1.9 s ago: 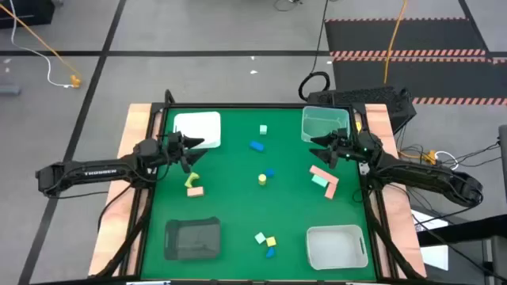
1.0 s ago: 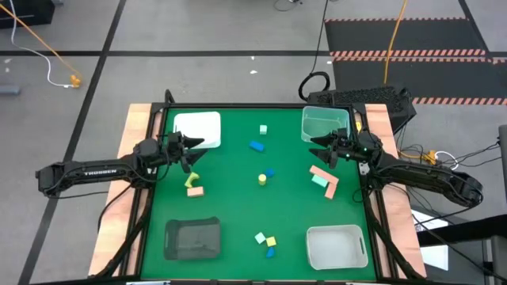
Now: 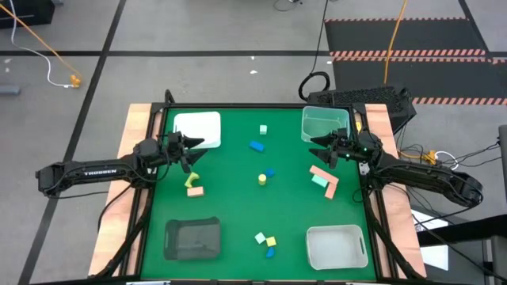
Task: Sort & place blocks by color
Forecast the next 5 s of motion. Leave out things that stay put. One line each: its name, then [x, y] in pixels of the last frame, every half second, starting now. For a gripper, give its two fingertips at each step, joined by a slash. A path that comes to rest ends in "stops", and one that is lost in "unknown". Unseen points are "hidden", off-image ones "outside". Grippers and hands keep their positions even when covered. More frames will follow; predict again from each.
robot's left gripper: [205, 140]/[208, 150] [205, 140]/[208, 150] [204, 138]/[207, 148] [196, 128]/[195, 137] [201, 125]/[201, 132] [206, 129]/[212, 138] [204, 148]/[212, 156] [195, 162]/[207, 168] [186, 167]/[198, 173] [183, 172]/[196, 177] [186, 176]/[198, 179]

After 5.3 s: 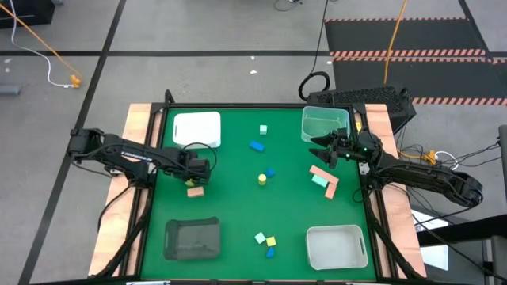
yellow arch block: [191, 180] [200, 176] hidden hidden hidden [200, 136] hidden hidden hidden hidden hidden
robot's left gripper: [188, 177]/[195, 179] [203, 171]/[209, 173] [224, 131]/[229, 134] [207, 109]/[214, 112] [193, 122]/[200, 123] [192, 128]/[202, 129] [199, 126]/[211, 127] [229, 126]/[239, 129] [244, 129]/[253, 134] [244, 130]/[253, 135] [242, 131]/[249, 136]
robot's right gripper: [309, 151]/[310, 142] [309, 151]/[310, 142] [309, 152]/[310, 143] [310, 146]/[311, 141] [314, 133]/[314, 134] [317, 126]/[317, 131] [324, 118]/[321, 122] [344, 109]/[334, 104] [308, 128]/[314, 122] [304, 169]/[311, 158] [309, 173]/[317, 160]

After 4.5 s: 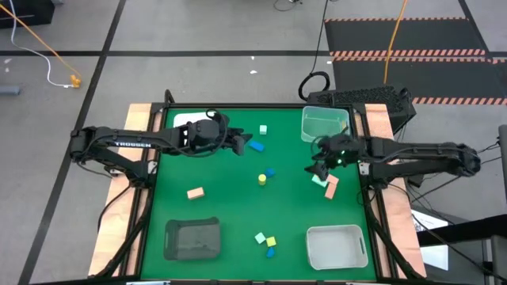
long pink block: [324, 175] [324, 175] [324, 175] [324, 180] [327, 154] [332, 121] hidden hidden [329, 128] stops
short pink block: [330, 191] [330, 191] [330, 191] [329, 205] stops
robot's left gripper: [244, 130]/[253, 135] [242, 131]/[249, 136] [238, 129]/[245, 135] [239, 133]/[245, 140] [236, 139]/[243, 146] [235, 137]/[242, 145] [231, 130]/[240, 137] [230, 131]/[239, 137] [208, 166]/[216, 174] [197, 183]/[201, 196] [187, 187]/[192, 199]
robot's right gripper: [304, 169]/[311, 158] [309, 173]/[317, 160] [310, 176]/[318, 164] [312, 173]/[315, 170] [306, 162]/[309, 159] [323, 113]/[329, 111] [334, 104]/[341, 102] [329, 113]/[336, 112] [324, 112]/[334, 110] [316, 111]/[328, 108] [310, 112]/[321, 108]

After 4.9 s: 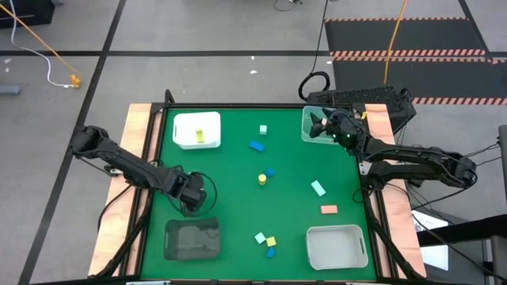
thick pink block: hidden hidden hidden [230, 163] [252, 146] [253, 146] [255, 143] [257, 139] [263, 136] [272, 131] hidden
robot's left gripper: [186, 186]/[191, 198] [191, 190]/[197, 200] [197, 193]/[200, 198] [228, 161]/[231, 167] [252, 145]/[255, 151] [255, 145]/[258, 151] [255, 140]/[258, 146] [256, 139]/[259, 145] [256, 135]/[262, 146] [254, 135]/[261, 147] [250, 130]/[258, 141]
robot's right gripper: [310, 112]/[321, 108] [309, 114]/[320, 110] [304, 117]/[311, 116] [297, 125]/[302, 125] [278, 131]/[284, 129] [258, 139]/[264, 137] [255, 140]/[261, 138] [256, 139]/[260, 138] [258, 136]/[260, 135] [286, 124]/[290, 123] [319, 121]/[324, 120]

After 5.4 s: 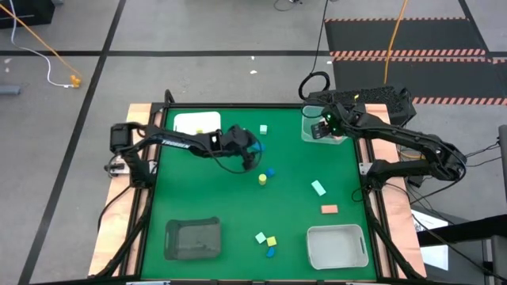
blue rectangular block: [257, 146] [257, 146] [257, 146] [258, 147] [259, 146] [259, 140] [258, 151] [236, 196] [209, 237] [200, 236] [195, 237]
robot's left gripper: [253, 141]/[258, 152] [251, 137]/[254, 150] [254, 139]/[255, 152] [258, 142]/[257, 153] [255, 147]/[255, 152] [261, 133]/[263, 139] [260, 146]/[261, 152] [238, 197]/[238, 204] [204, 237]/[206, 244] [192, 234]/[196, 241] [190, 233]/[196, 243]
robot's right gripper: [319, 126]/[329, 123] [315, 123]/[327, 119] [314, 117]/[326, 113] [315, 117]/[326, 113] [315, 117]/[326, 113] [314, 117]/[325, 113] stops

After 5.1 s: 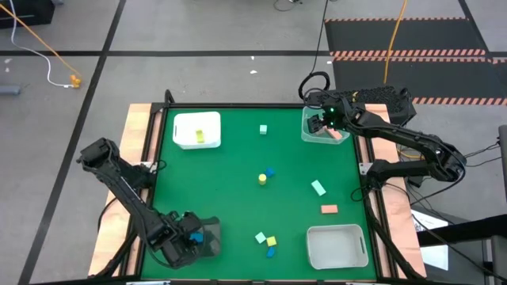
mint rectangular block: [318, 188] [318, 188] [318, 188] [318, 188] [318, 188] [318, 188] hidden hidden [314, 188] [299, 178] [316, 219]
robot's left gripper: [191, 233]/[197, 243] [207, 215]/[212, 226] [232, 176]/[234, 188] [245, 155]/[249, 167] [244, 155]/[248, 167] [243, 155]/[248, 167] [244, 160]/[248, 172] [244, 162]/[247, 174] [243, 163]/[247, 175] [253, 161]/[258, 173] [253, 161]/[257, 173]
robot's right gripper: [311, 117]/[322, 113] [308, 112]/[319, 108] [307, 110]/[318, 107] [308, 120]/[318, 117] [301, 160]/[308, 153] [313, 183]/[321, 175] [314, 191]/[323, 184] [316, 190]/[321, 185] [312, 189]/[316, 186] [296, 175]/[297, 172] [316, 222]/[313, 220]

